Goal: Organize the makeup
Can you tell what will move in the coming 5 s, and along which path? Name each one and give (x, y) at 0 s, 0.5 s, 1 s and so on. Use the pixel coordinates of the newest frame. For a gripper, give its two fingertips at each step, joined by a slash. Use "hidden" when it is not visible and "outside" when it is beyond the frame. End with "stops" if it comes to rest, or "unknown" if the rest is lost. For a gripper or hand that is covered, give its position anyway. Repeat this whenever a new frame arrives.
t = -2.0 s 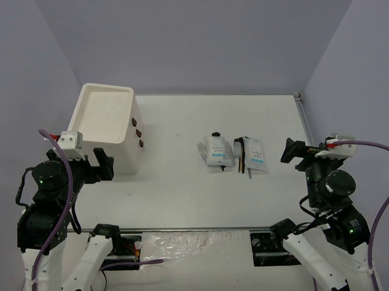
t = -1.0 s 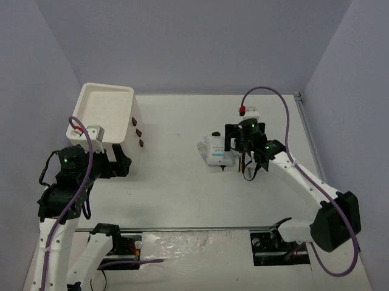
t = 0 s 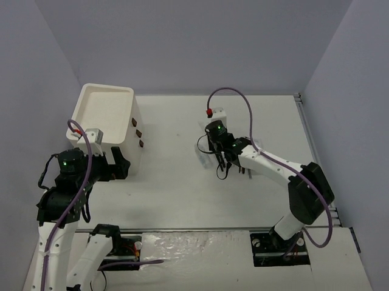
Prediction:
white cotton pad packet: (211, 134) (151, 99) (114, 117) (96, 129) (97, 129) (98, 128) hidden hidden hidden (108, 100) (108, 100)
white cotton pad packet: (255, 155) (255, 155) (255, 155) (255, 155) (255, 155) (255, 155) (255, 155) (255, 155) (255, 155) (255, 155) (246, 150)
robot's left gripper: (104, 163)/(129, 162) (76, 165)/(105, 159) (61, 174)/(91, 164) (65, 173)/(94, 163) (66, 172)/(95, 162) (77, 158)/(106, 151) (92, 129)/(118, 124) (96, 118)/(119, 110) (99, 108)/(121, 100) (90, 116)/(115, 109) (104, 136)/(127, 131)
robot's right gripper: (211, 141)/(214, 140) (158, 98)/(161, 97) (118, 132)/(119, 129) (103, 137)/(104, 132) (100, 141)/(107, 119) (133, 127)/(148, 104) (217, 127)/(242, 120) (237, 133)/(263, 132) (240, 138)/(265, 140) (246, 154)/(260, 157) (253, 154)/(255, 155)

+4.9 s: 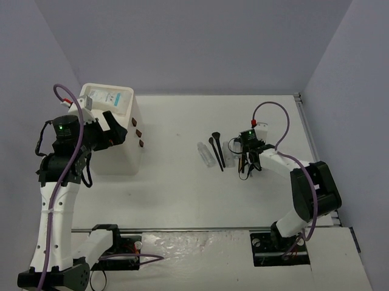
white cotton pad packet: (254, 155) (211, 130) (183, 144) (179, 145) (158, 130) (111, 108) (108, 118) stops
robot's left gripper: (103, 136)/(126, 130) (126, 134)/(146, 129) (161, 132)/(179, 130) (171, 135)/(175, 134) (149, 120)/(153, 120) (101, 102)/(106, 101) (89, 116)/(99, 114) (76, 116)/(99, 111) (67, 114)/(94, 110) (71, 110)/(95, 110) (80, 109)/(91, 109)
robot's right gripper: (253, 155)/(255, 156) (218, 139)/(220, 138) (189, 149)/(190, 147) (185, 150)/(188, 147) (183, 156)/(202, 136) (202, 159)/(224, 140) (200, 163)/(221, 145) (186, 164)/(205, 144) (159, 142)/(169, 122) (147, 138)/(150, 122) (140, 133)/(142, 118)

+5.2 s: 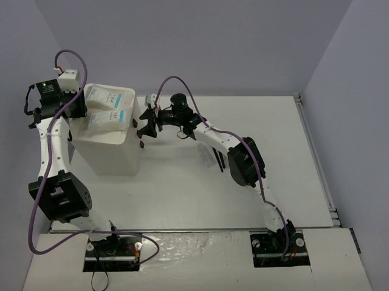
white cotton pad packet: (109, 120) (111, 119) (112, 119) (115, 118) (116, 118) (119, 119) stops
white drawer with brown handle: (110, 122) (112, 122) (118, 122) (134, 123) (140, 124) stops
robot's left gripper: (82, 108)/(88, 108) (85, 107)/(88, 107) (86, 107)/(90, 107) (88, 107)/(91, 107) (87, 107)/(94, 107) (83, 109)/(106, 107) (94, 117)/(120, 118) (105, 151)/(130, 153) stops
robot's right gripper: (137, 133)/(139, 120) (135, 130)/(136, 121) (141, 125)/(141, 124) (162, 124)/(163, 123) (171, 126)/(173, 119) (193, 116)/(208, 102) (250, 140)/(266, 141) (255, 151)/(261, 151) (252, 146)/(258, 147) (248, 146)/(254, 146) (249, 150)/(254, 150)

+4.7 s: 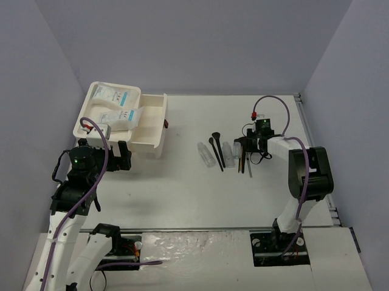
thin white makeup stick: (255, 155) (255, 155) (255, 154) (256, 154) (256, 154) (256, 154) (256, 154) (257, 153) (260, 148) (186, 107) (153, 121)
robot's right gripper: (248, 149)/(254, 149) (250, 150)/(256, 150) (252, 147)/(259, 147) (252, 148)/(258, 148) (253, 148)/(258, 149) (254, 146)/(260, 147) (255, 147)/(260, 147) (256, 148)/(259, 148) (260, 143)/(261, 143) (178, 95)/(179, 95) (146, 111)/(152, 112)

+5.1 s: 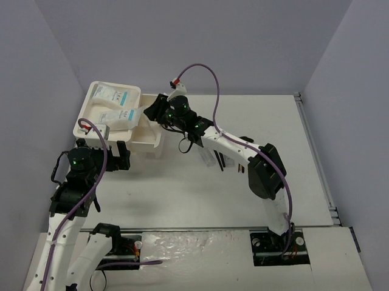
white makeup pencil: hidden hidden (250, 156) (250, 156) (250, 156) (249, 156) (247, 148) (244, 138) (176, 110) (144, 118) (137, 123)
robot's right gripper: (146, 111)/(152, 112) (185, 107)/(199, 107) (256, 141)/(266, 143) (252, 149)/(259, 151) (251, 147)/(258, 149) (250, 148)/(256, 149) (252, 147)/(256, 148) (253, 140)/(254, 140) (169, 98)/(171, 98) (147, 112)/(157, 112) (241, 130)/(251, 132)

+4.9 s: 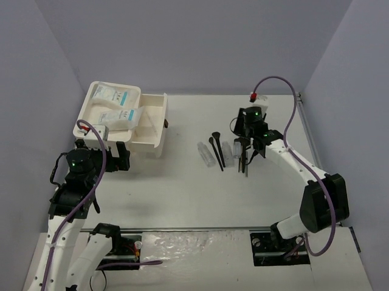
white makeup pencil: (137, 123) (137, 123) (146, 121) (150, 120) stops
gray makeup pencil: (247, 164) (247, 164) (247, 164) (247, 163) (213, 128) (178, 109) (147, 127) (148, 127) stops
robot's right gripper: (236, 126)/(247, 128) (251, 154)/(257, 155) (247, 158)/(253, 159) (247, 158)/(251, 159) (240, 138)/(242, 138) (168, 93)/(170, 93) (149, 110)/(160, 109) (233, 129)/(239, 129) (242, 151)/(244, 151) stops

